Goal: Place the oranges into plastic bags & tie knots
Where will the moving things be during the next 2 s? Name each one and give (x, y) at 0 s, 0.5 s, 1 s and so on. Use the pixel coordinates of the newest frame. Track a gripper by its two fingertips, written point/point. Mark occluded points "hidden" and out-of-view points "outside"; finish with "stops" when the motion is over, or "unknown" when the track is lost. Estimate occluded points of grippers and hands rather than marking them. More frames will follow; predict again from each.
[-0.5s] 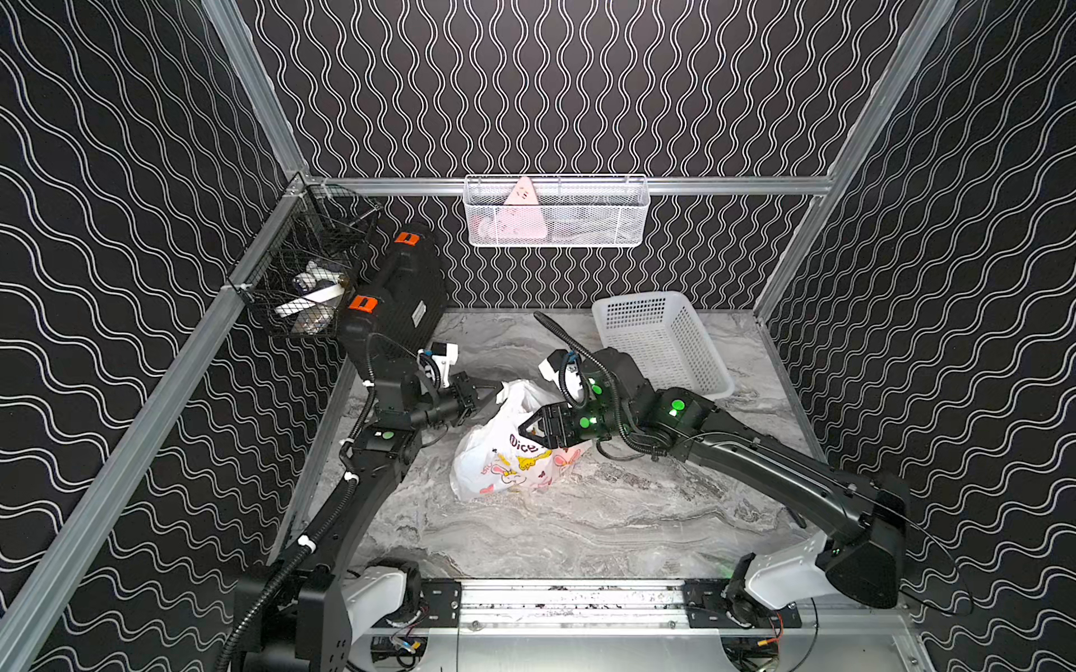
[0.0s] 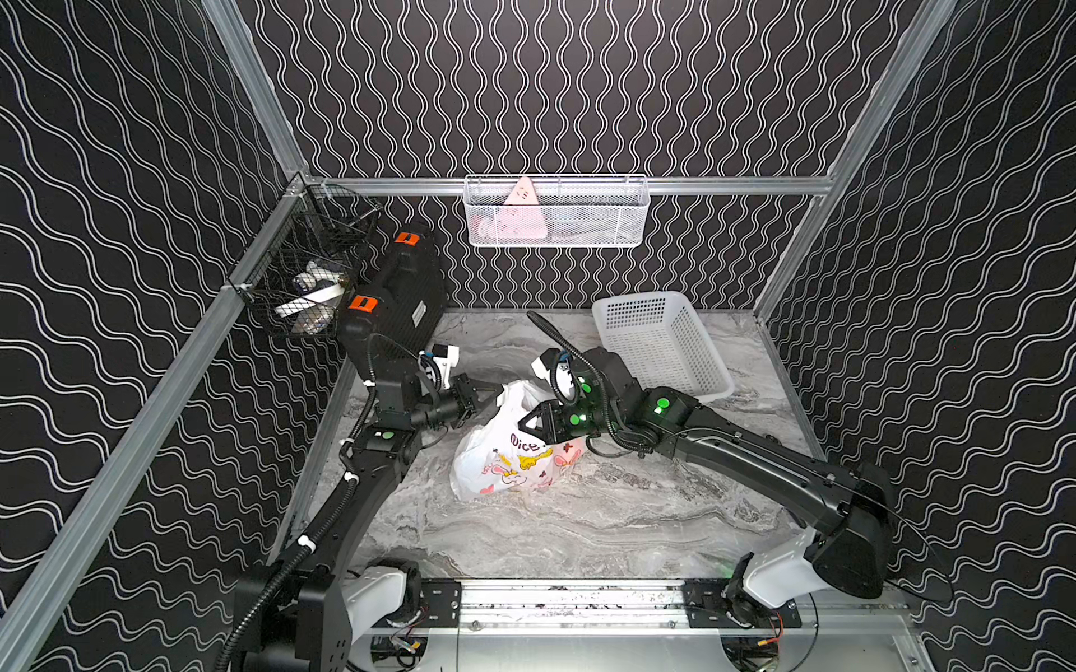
white printed plastic bag: (514, 447) (518, 447) (537, 438) stops
robot's left gripper: (502, 388)/(502, 388) (499, 369)/(500, 369) (493, 350)/(494, 349) (466, 345)/(488, 332) (422, 408)/(461, 402)
robot's right gripper: (519, 426)/(524, 425) (563, 463)/(564, 463) (598, 496)/(599, 496) (609, 461)/(652, 458) (693, 430)/(735, 443)

